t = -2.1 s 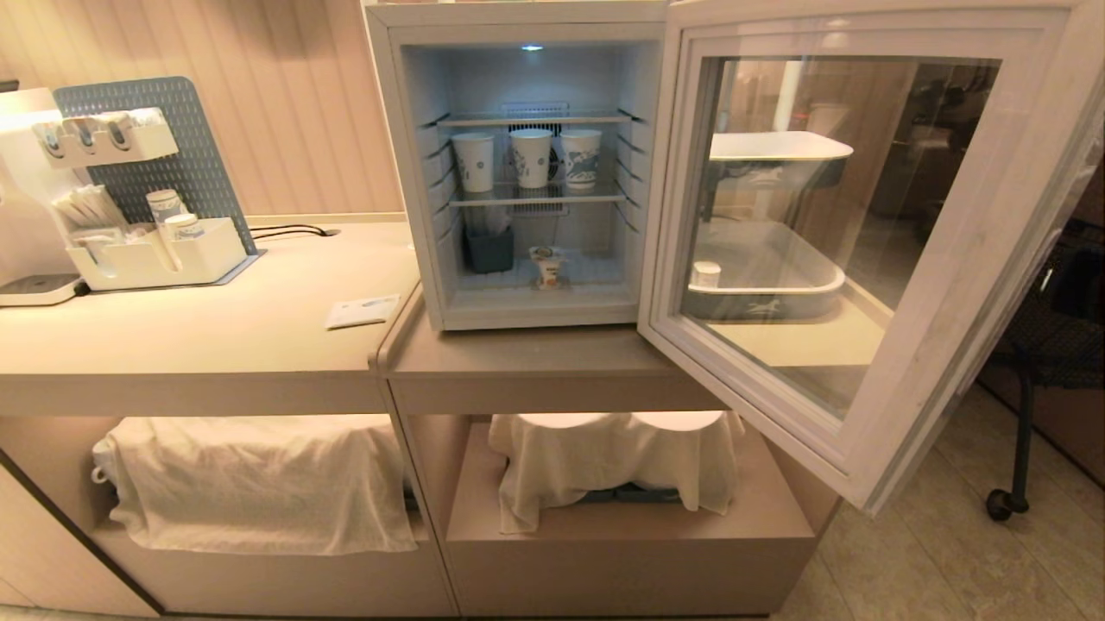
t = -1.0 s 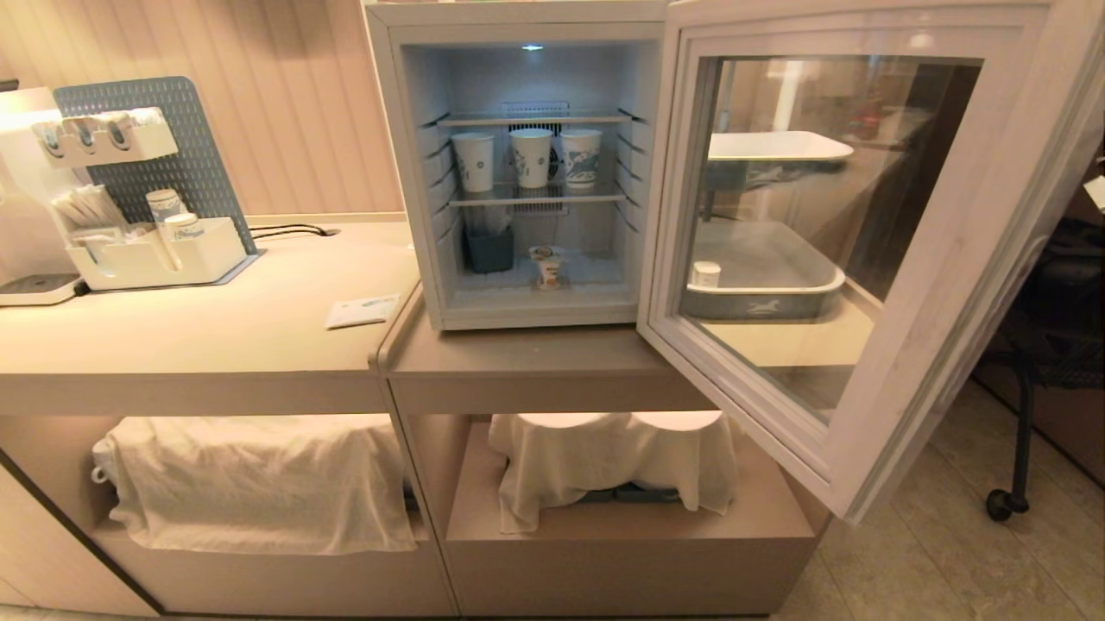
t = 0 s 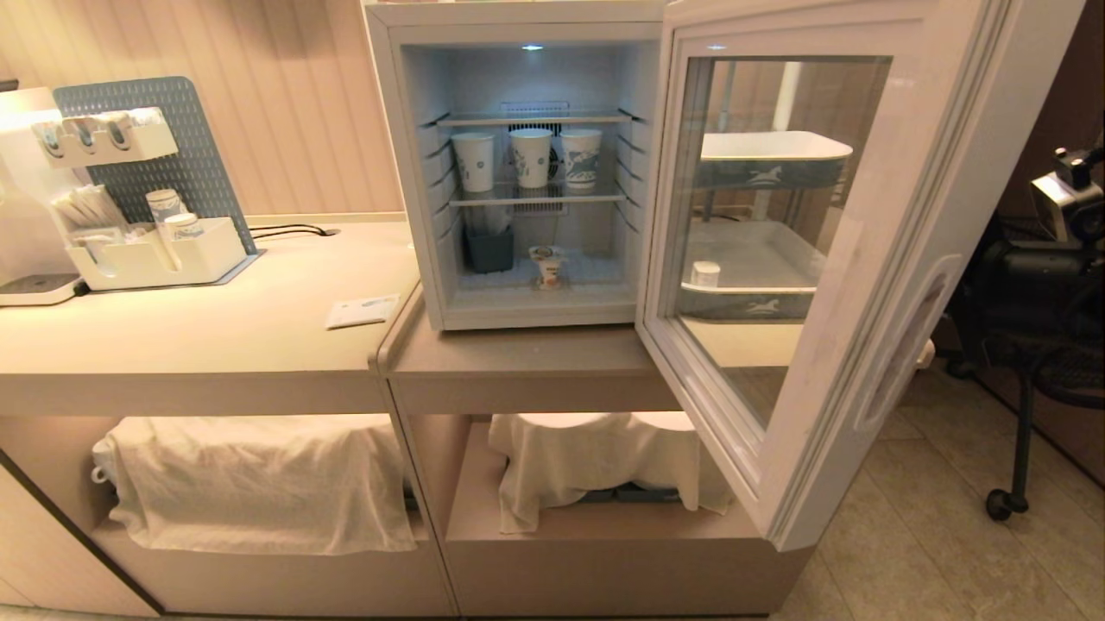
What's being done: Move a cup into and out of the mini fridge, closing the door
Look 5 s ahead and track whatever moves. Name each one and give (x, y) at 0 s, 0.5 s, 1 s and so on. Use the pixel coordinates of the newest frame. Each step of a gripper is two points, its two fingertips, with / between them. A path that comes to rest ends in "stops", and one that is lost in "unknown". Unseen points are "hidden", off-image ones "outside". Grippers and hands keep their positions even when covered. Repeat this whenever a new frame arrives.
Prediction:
mini fridge glass door: (824, 235) (804, 238) (770, 242) (743, 245) (720, 247) (699, 248) stops
robot's right gripper: (856, 286)/(857, 288) (823, 283)/(824, 286) (794, 283)/(795, 286) (767, 276)/(767, 280) (738, 284)/(738, 288) (732, 322)/(732, 326) (834, 412)/(836, 413) (957, 441)/(960, 440) (1091, 525)/(1094, 524) outside outside

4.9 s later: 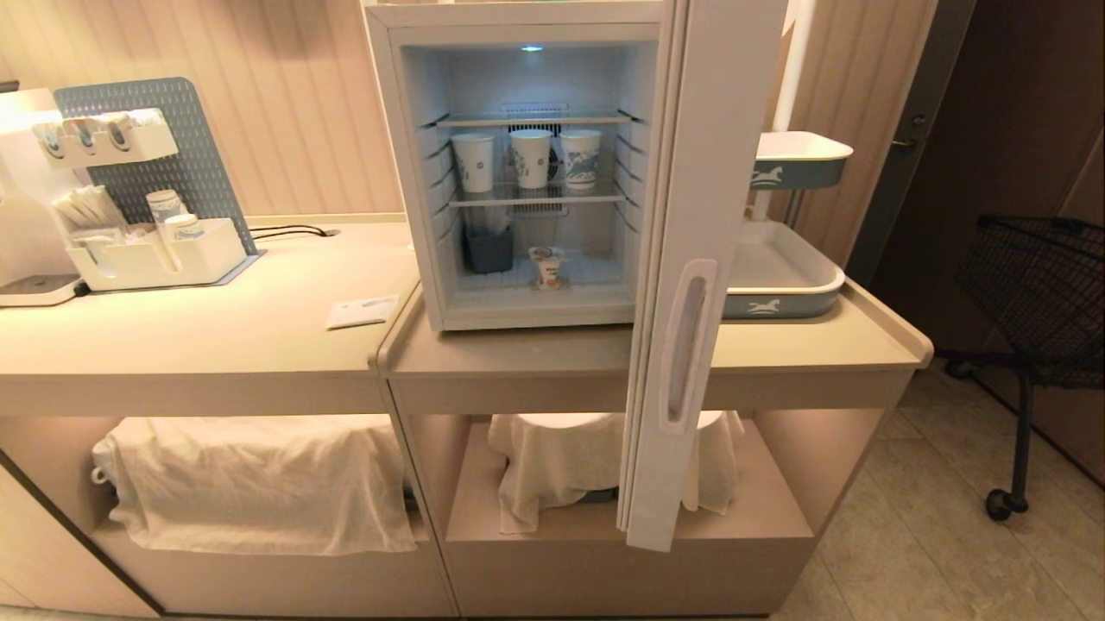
mini fridge glass door: (697, 248) (697, 248) (697, 248) (697, 248) (697, 248) (719, 247) (805, 240) (894, 234) (925, 231) (956, 229) (970, 228)

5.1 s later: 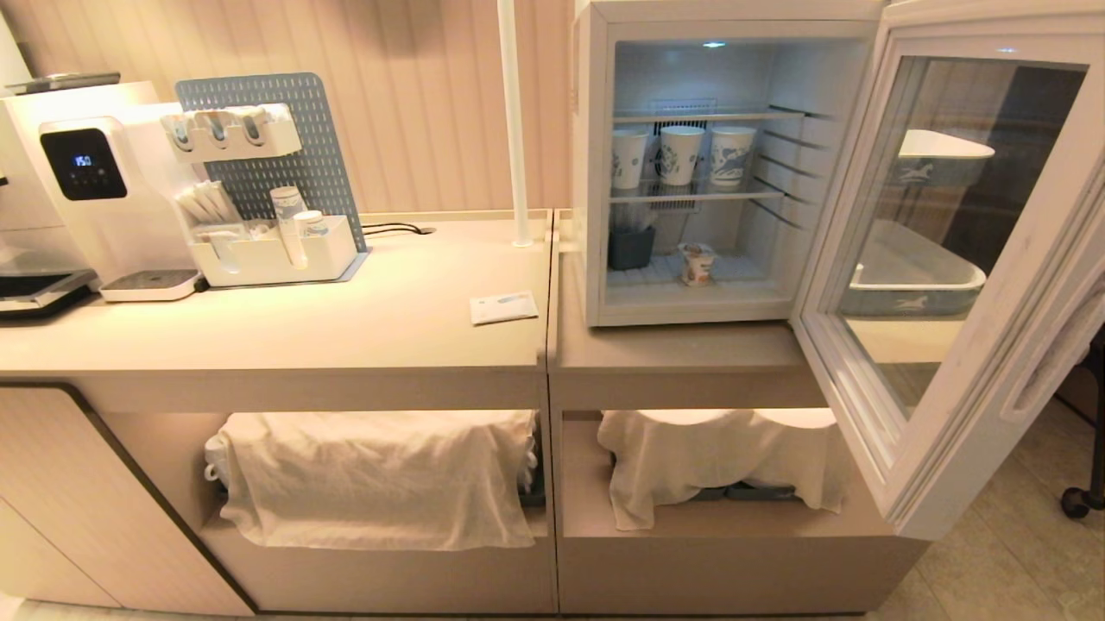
mini fridge glass door: (970, 228) (970, 228) (970, 228) (972, 228) (974, 228) (975, 228) (956, 227) (920, 223) (866, 218) (807, 209) (763, 190)
robot's right gripper: outside outside outside outside outside outside (1047, 310)/(1050, 312) (987, 287)/(989, 288) (918, 239)/(920, 241) (846, 221)/(847, 223) (781, 201)/(782, 203)

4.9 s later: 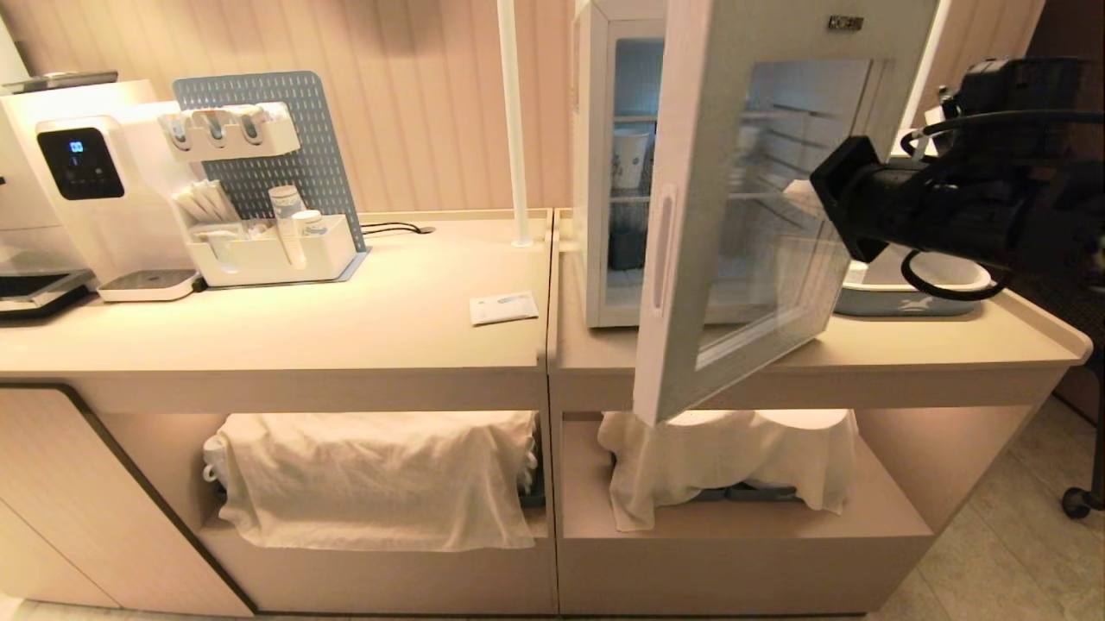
mini fridge glass door: (767, 191) (742, 180) stops
robot's right gripper: (789, 203)/(790, 205) (750, 199)/(751, 200) (731, 201)/(732, 202) (718, 200)/(720, 201) (711, 210)/(712, 211) (735, 269)/(736, 270) (834, 339)/(836, 339) (969, 430)/(972, 429) outside outside outside

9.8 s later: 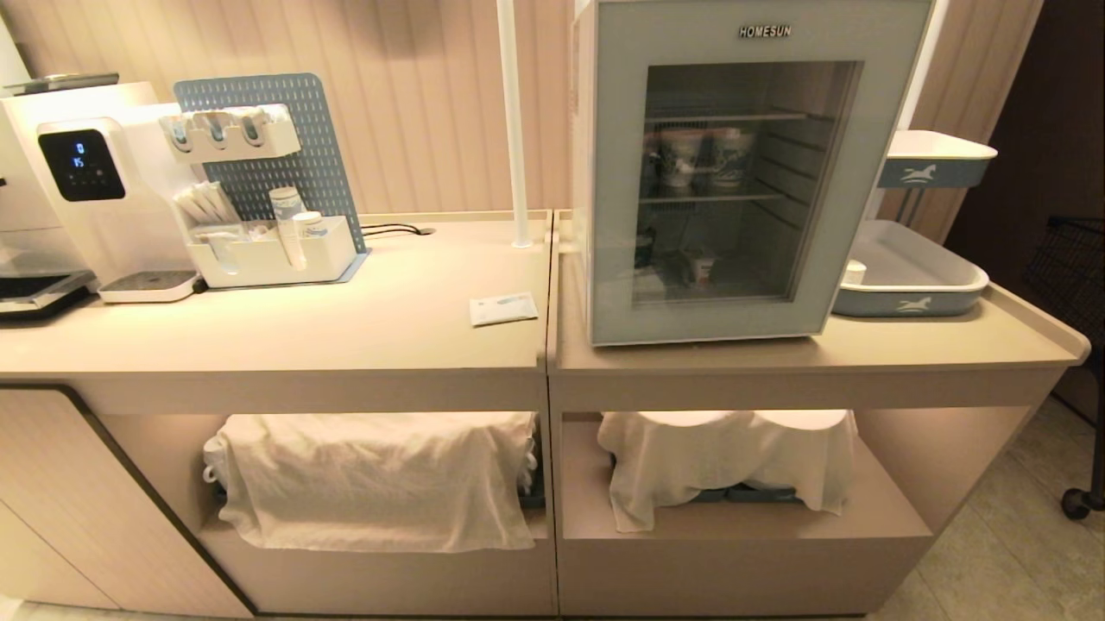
mini fridge glass door: (741, 174) (741, 174) (741, 174) (741, 174) (744, 175) (742, 176) (723, 178) (656, 178) (582, 179) (541, 179) (542, 179)

